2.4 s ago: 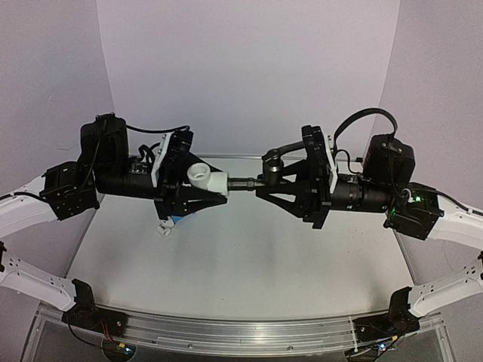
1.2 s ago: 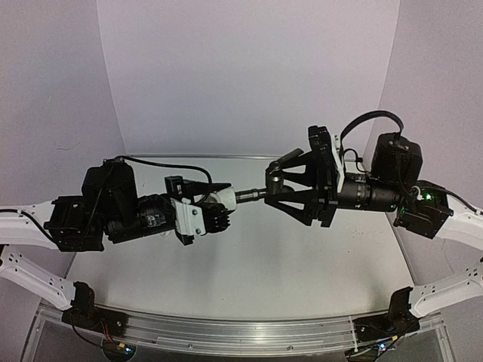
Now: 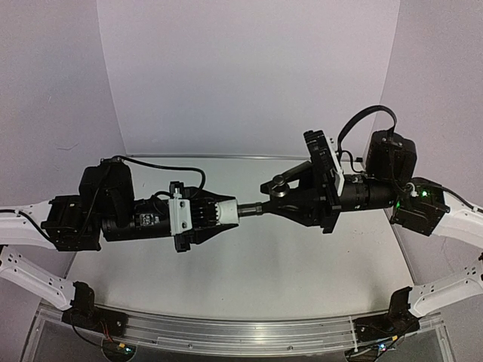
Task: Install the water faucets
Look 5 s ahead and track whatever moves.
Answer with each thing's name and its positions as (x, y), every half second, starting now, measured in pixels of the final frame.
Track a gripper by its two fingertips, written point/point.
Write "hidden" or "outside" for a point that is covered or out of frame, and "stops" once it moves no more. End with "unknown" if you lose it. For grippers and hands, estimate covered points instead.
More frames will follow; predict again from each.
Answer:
white pipe elbow fitting: (221, 213) (225, 213) (237, 185) (242, 181) (242, 191) (236, 194) (229, 193) (232, 190) (239, 170) (256, 144) (254, 157)
metal faucet with lever handle: (278, 198) (279, 194) (295, 171) (304, 174) (304, 188) (296, 187) (285, 178) (284, 172) (291, 158) (313, 150) (303, 175)
robot's left gripper: (235, 202)/(238, 224) (236, 195)/(239, 214) (212, 178)/(225, 231) (209, 169)/(216, 202) (246, 203)/(235, 214) (247, 199)/(243, 205) (236, 188)/(236, 206) (236, 180)/(240, 196) (233, 166)/(238, 197) (204, 143)/(229, 192) (217, 178)/(225, 197)
robot's right gripper: (267, 224)/(263, 210) (266, 215)/(263, 203) (275, 195)/(272, 180) (298, 202)/(297, 183) (294, 221)/(293, 203) (286, 221)/(283, 202) (270, 198)/(267, 184) (270, 190)/(267, 184) (272, 181)/(270, 171) (300, 163)/(301, 146) (287, 200)/(289, 189)

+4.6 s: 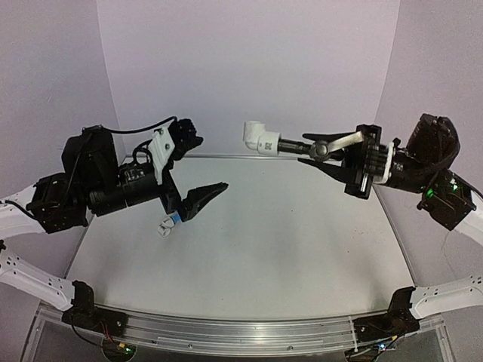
white pipe elbow fitting: (260, 139) (253, 162) (249, 176) (242, 184) (239, 182) (232, 182) (223, 173) (224, 186) (232, 187) (243, 173) (254, 153)
metal faucet with lever handle: (318, 149) (300, 182) (297, 193) (291, 198) (290, 196) (285, 190) (278, 165) (278, 173) (283, 165) (295, 162) (310, 162)
robot's left gripper: (204, 142)/(228, 186) (223, 183)/(226, 194) (243, 194)/(239, 185) (252, 195)/(250, 184) (253, 191)/(251, 185) (245, 185)/(243, 189) (236, 171)/(235, 192) (234, 173)/(239, 199) (243, 177)/(244, 205) (216, 156)/(234, 206) (218, 162)/(228, 186)
robot's right gripper: (303, 173)/(304, 155) (285, 204)/(286, 195) (284, 216)/(284, 210) (279, 222)/(279, 215) (277, 221)/(278, 214) (273, 218)/(273, 204) (262, 186)/(261, 172) (266, 192)/(264, 183) (269, 185)/(266, 179) (283, 150)/(280, 137) (298, 187)/(299, 170)

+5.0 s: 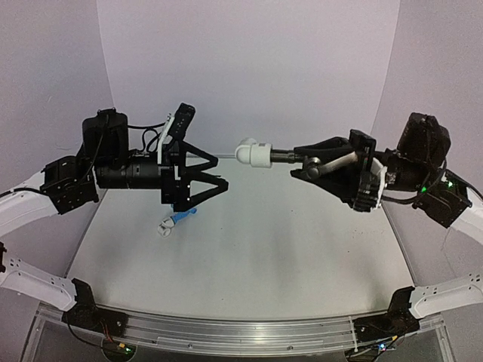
white pipe elbow fitting: (254, 153) (247, 163) (242, 176) (234, 182) (226, 180) (218, 177) (225, 190) (232, 173) (251, 121) (252, 145) (247, 165)
metal faucet with lever handle: (310, 162) (298, 179) (294, 190) (287, 194) (281, 179) (275, 164) (275, 167) (279, 151) (307, 109) (300, 151) (292, 181)
robot's left gripper: (218, 162)/(228, 186) (237, 186)/(225, 176) (247, 185)/(241, 173) (247, 185)/(243, 179) (234, 172)/(231, 177) (231, 171)/(232, 190) (235, 182)/(238, 202) (236, 179)/(238, 202) (213, 165)/(229, 215) (213, 156)/(227, 181) (237, 177)/(232, 166)
robot's right gripper: (298, 187)/(299, 170) (284, 204)/(286, 195) (280, 216)/(282, 209) (274, 219)/(275, 210) (265, 200)/(264, 183) (260, 180)/(258, 169) (261, 179)/(258, 176) (264, 172)/(262, 168) (292, 116)/(291, 103) (286, 171)/(287, 155) (279, 205)/(281, 196)

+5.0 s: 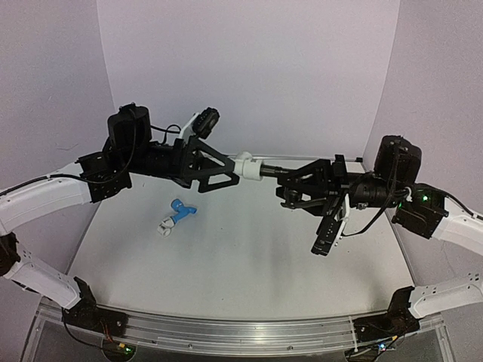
white pipe elbow fitting: (247, 167) (240, 180) (234, 181) (231, 176) (235, 171) (233, 174) (236, 176) (242, 160) (257, 141) (247, 167) (244, 175)
metal faucet with lever handle: (292, 183) (286, 194) (284, 194) (284, 183) (287, 161) (286, 160) (286, 158) (292, 142) (309, 137) (292, 180) (286, 193)
robot's left gripper: (240, 180)/(235, 167) (248, 191)/(246, 174) (249, 184)/(247, 175) (233, 166)/(230, 166) (234, 164)/(231, 170) (231, 166)/(233, 184) (234, 183)/(237, 201) (244, 200)/(243, 235) (200, 152)/(222, 192) (213, 160)/(217, 156) (235, 184)/(227, 168)
robot's right gripper: (279, 206)/(280, 198) (274, 216)/(275, 210) (270, 220)/(272, 214) (273, 206)/(273, 189) (270, 181)/(269, 166) (268, 168)/(267, 162) (268, 171)/(267, 167) (275, 148)/(274, 138) (294, 159)/(296, 141) (273, 210)/(275, 200) (271, 217)/(273, 211)

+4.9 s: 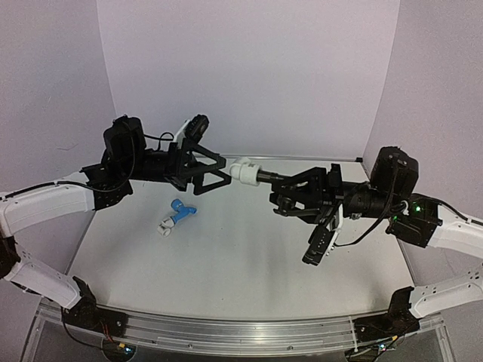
white pipe elbow fitting: (245, 171) (239, 184) (233, 191) (226, 177) (224, 176) (223, 180) (215, 173) (217, 179) (220, 183) (223, 175) (223, 174)
metal faucet with lever handle: (288, 190) (282, 200) (279, 205) (278, 186) (279, 177) (277, 173) (272, 164) (272, 167) (272, 166) (273, 158) (275, 156)
robot's left gripper: (231, 178)/(226, 163) (244, 191)/(238, 173) (245, 187)/(239, 177) (247, 189)/(241, 190) (242, 189)/(237, 196) (241, 182)/(237, 189) (229, 171)/(226, 184) (225, 173)/(222, 188) (225, 174)/(220, 194) (221, 174)/(212, 197) (214, 159)/(215, 181)
robot's right gripper: (272, 213)/(274, 206) (266, 223)/(268, 218) (265, 228)/(267, 222) (263, 218)/(264, 204) (263, 196)/(263, 178) (261, 198)/(261, 180) (255, 183)/(255, 169) (255, 185)/(254, 173) (255, 185)/(254, 173) (253, 180)/(253, 169) (259, 175)/(257, 160)

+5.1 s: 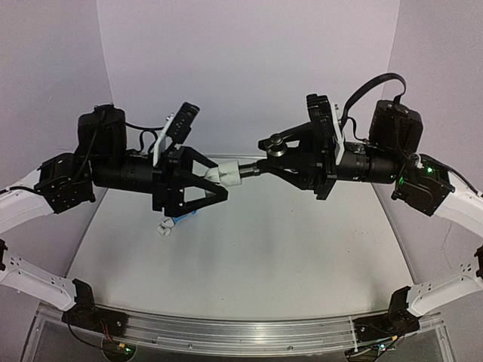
white pipe elbow fitting: (223, 176) (220, 173) (211, 182) (236, 151) (250, 161) (245, 171) (234, 177) (220, 169) (220, 177) (234, 169) (241, 167)
metal faucet with lever handle: (275, 158) (277, 155) (267, 165) (285, 139) (296, 171) (292, 185) (285, 191) (280, 181) (282, 180) (288, 169) (288, 162)
robot's left gripper: (228, 175)/(228, 195) (235, 185)/(233, 197) (223, 185)/(223, 202) (203, 159)/(216, 203) (216, 166)/(217, 171) (241, 185)/(233, 176) (248, 188)/(241, 183) (240, 178)/(234, 180) (239, 190)/(231, 198) (236, 173)/(233, 196) (215, 174)/(220, 219)
robot's right gripper: (260, 178)/(258, 163) (263, 176)/(259, 163) (254, 186)/(250, 177) (268, 150)/(268, 136) (280, 198)/(281, 182) (279, 212)/(280, 202) (271, 220)/(272, 209) (266, 210)/(265, 192) (270, 210)/(268, 190) (272, 197)/(271, 178) (270, 182)/(271, 169)

